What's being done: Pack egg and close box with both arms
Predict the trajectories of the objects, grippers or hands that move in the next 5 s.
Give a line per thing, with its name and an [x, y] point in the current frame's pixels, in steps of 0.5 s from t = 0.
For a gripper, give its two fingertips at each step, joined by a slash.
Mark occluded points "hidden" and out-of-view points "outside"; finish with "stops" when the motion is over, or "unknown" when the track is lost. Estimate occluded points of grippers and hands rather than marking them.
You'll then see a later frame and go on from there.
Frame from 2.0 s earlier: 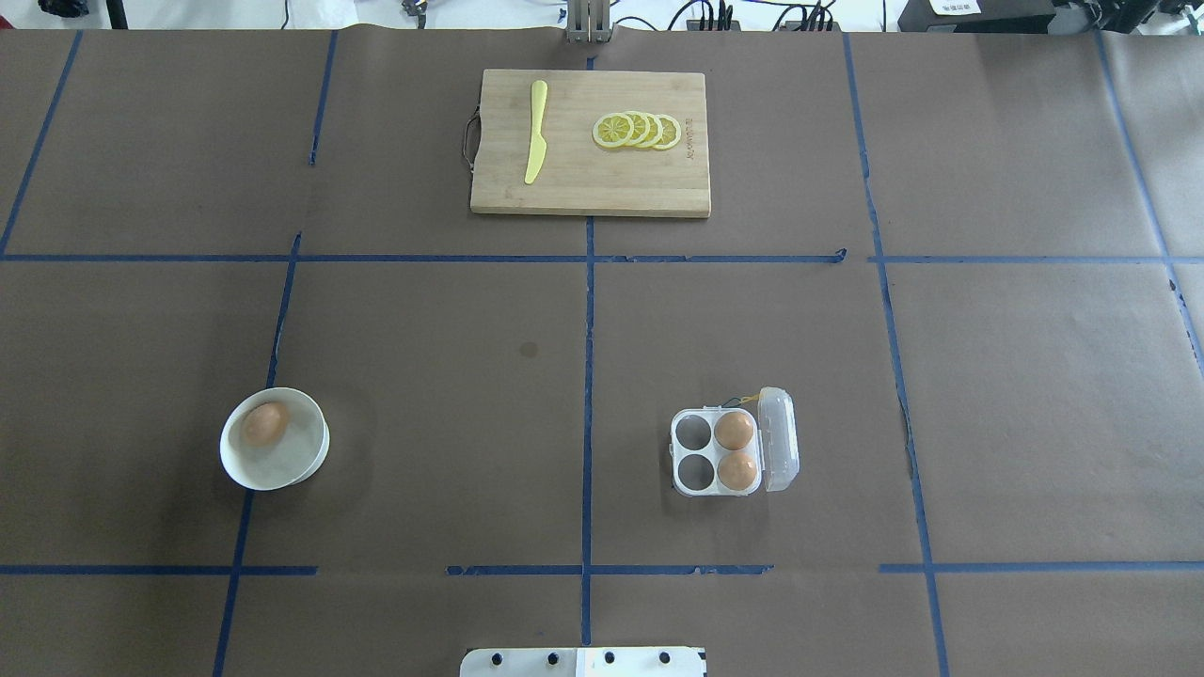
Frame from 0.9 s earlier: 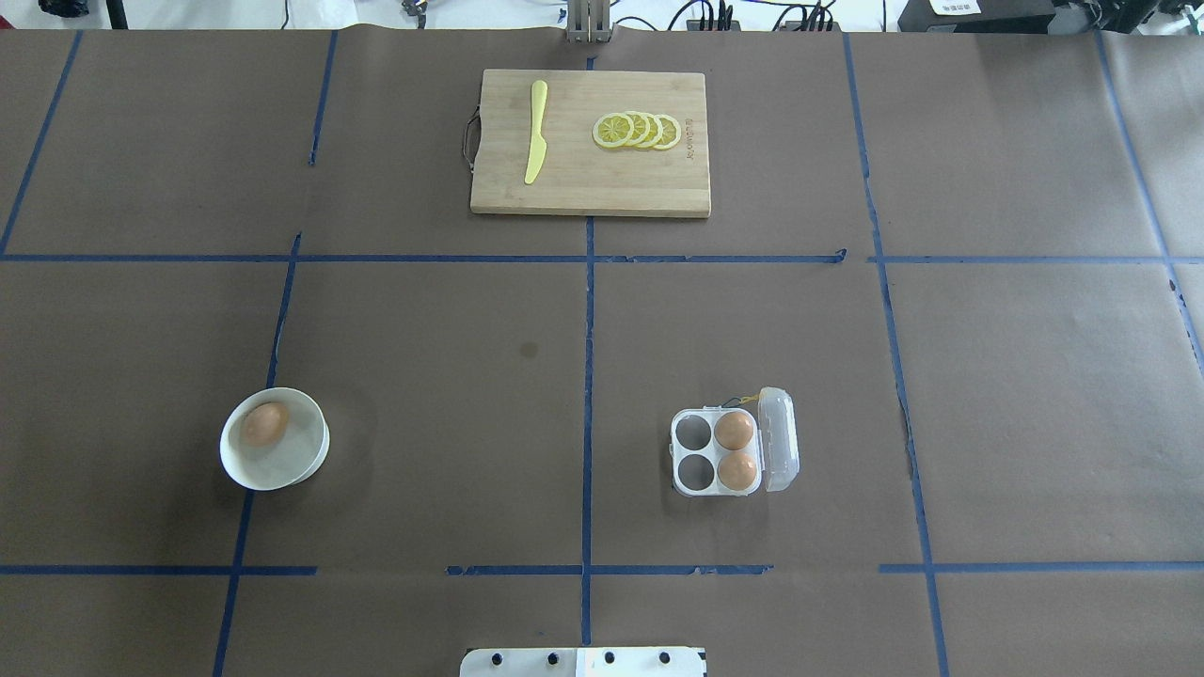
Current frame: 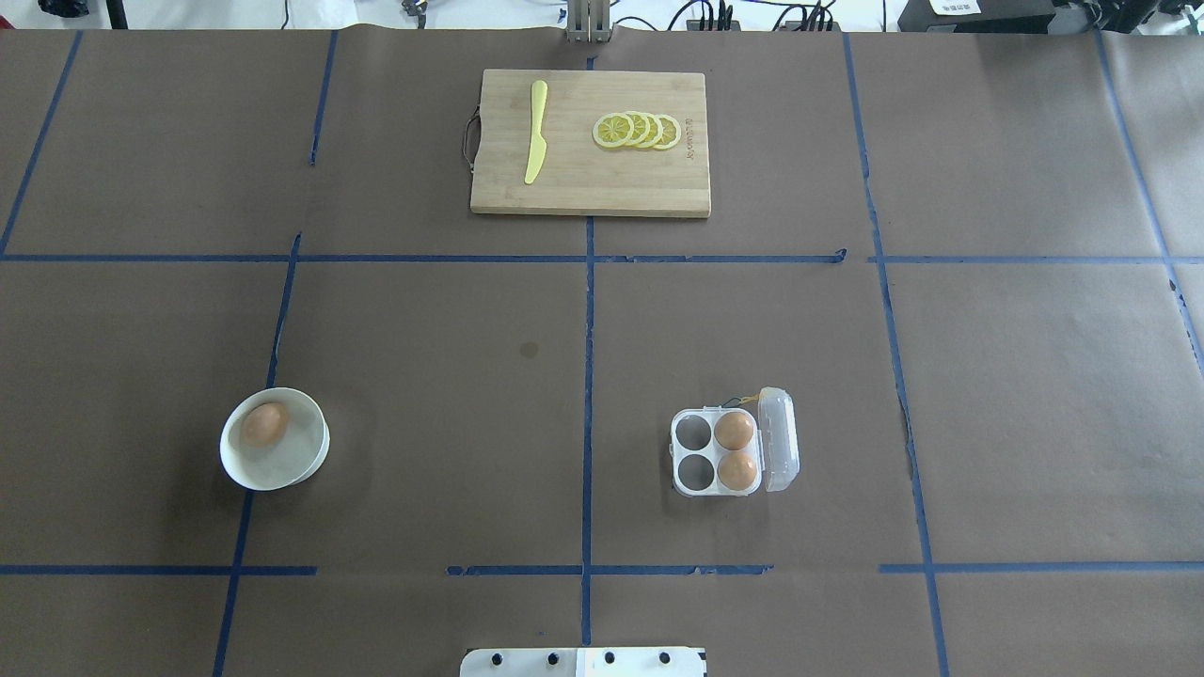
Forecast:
brown egg: [265, 423] [265, 423] [265, 423] [265, 423] [265, 423] [265, 423] [265, 423] [271, 422] [278, 420] [285, 420] [293, 423]
robot's left gripper: outside outside outside [95, 251]/[150, 265] [211, 335]/[258, 350] [222, 375]/[264, 401] [240, 408]/[278, 435] [254, 414]/[291, 441] [262, 414]/[299, 441] [269, 418]/[305, 445] [276, 419]/[309, 443]

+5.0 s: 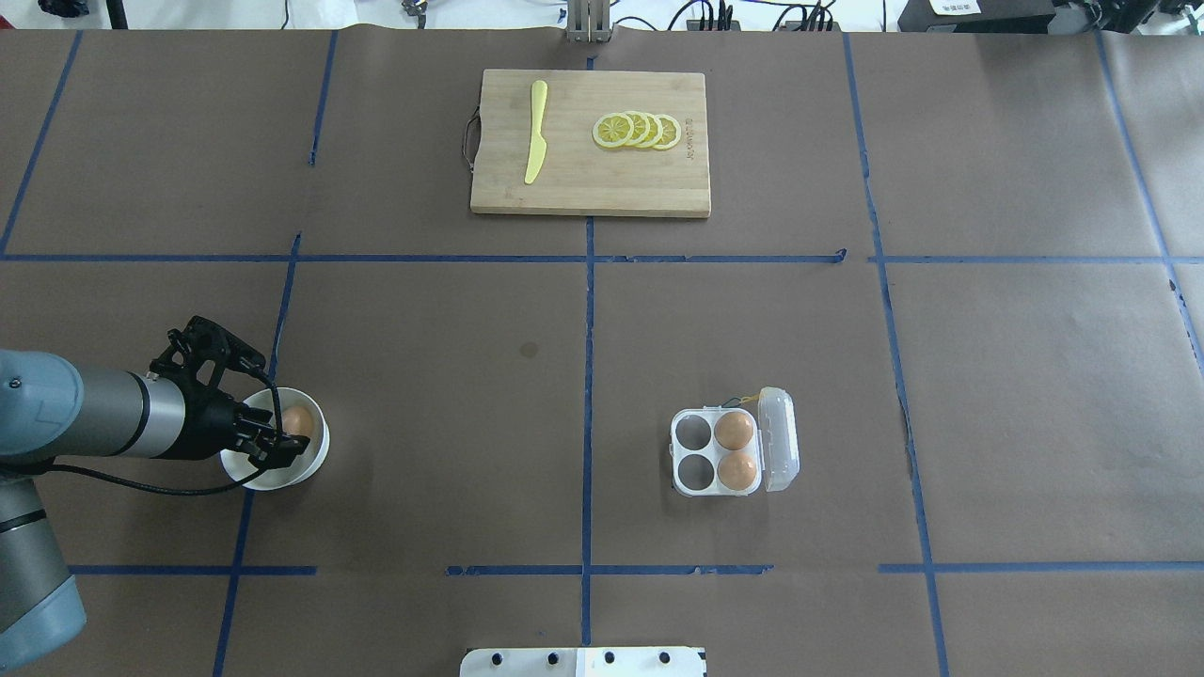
brown egg: [293, 423] [293, 415] [293, 408] [295, 381] [429, 314] [562, 330] [648, 409] [690, 439] [703, 445] [703, 451] [700, 460]
robot's left gripper: [276, 419]/[309, 443] [286, 419]/[312, 438] [284, 406]/[309, 425] [305, 353]/[326, 378] [441, 292]/[460, 322] [554, 314]/[573, 348] [644, 401]/[665, 433] [687, 431]/[709, 463] [699, 431]/[722, 463] [685, 419]/[730, 484] [682, 391]/[726, 457]

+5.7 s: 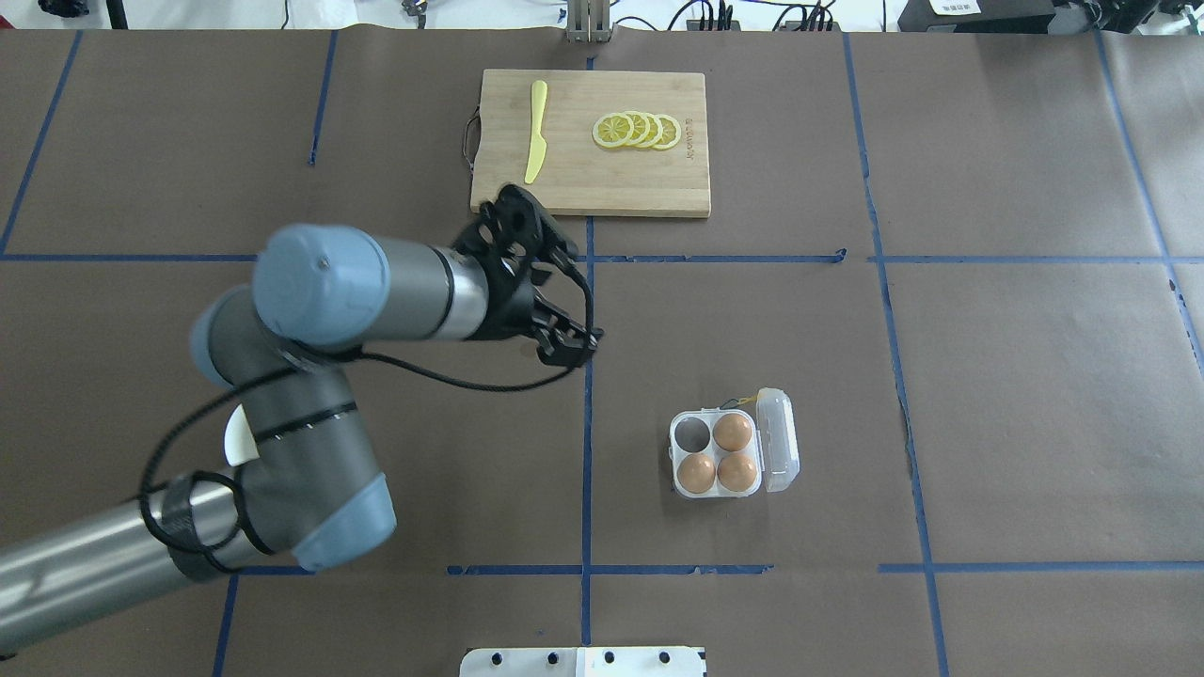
robot's left gripper: [508, 240]/[558, 295] [182, 60]/[248, 114] outside outside outside outside outside outside outside outside outside
robot's right gripper: outside outside outside [1198, 234]/outside [1069, 279]/[1128, 261] [942, 353]/[955, 351] [794, 417]/[794, 417] [756, 411]/[756, 411] [889, 354]/[889, 354] [1115, 304]/[1116, 303] outside

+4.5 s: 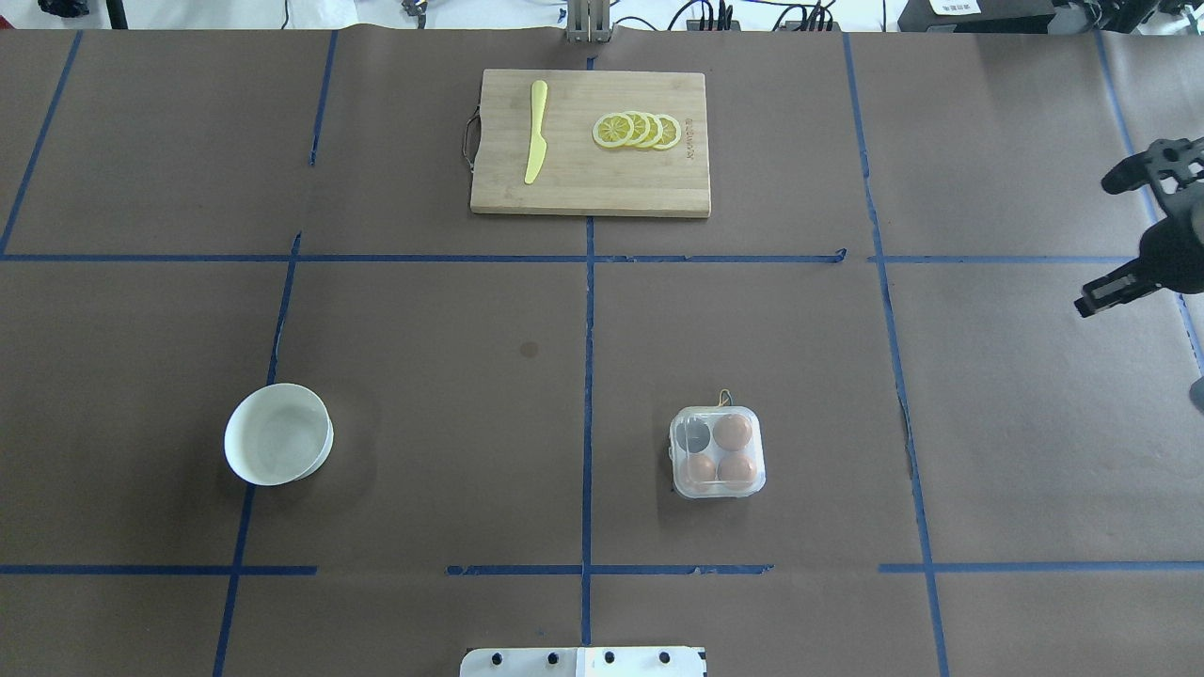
robot's right gripper: [1099, 306]/[1100, 305] outside outside outside outside outside stops

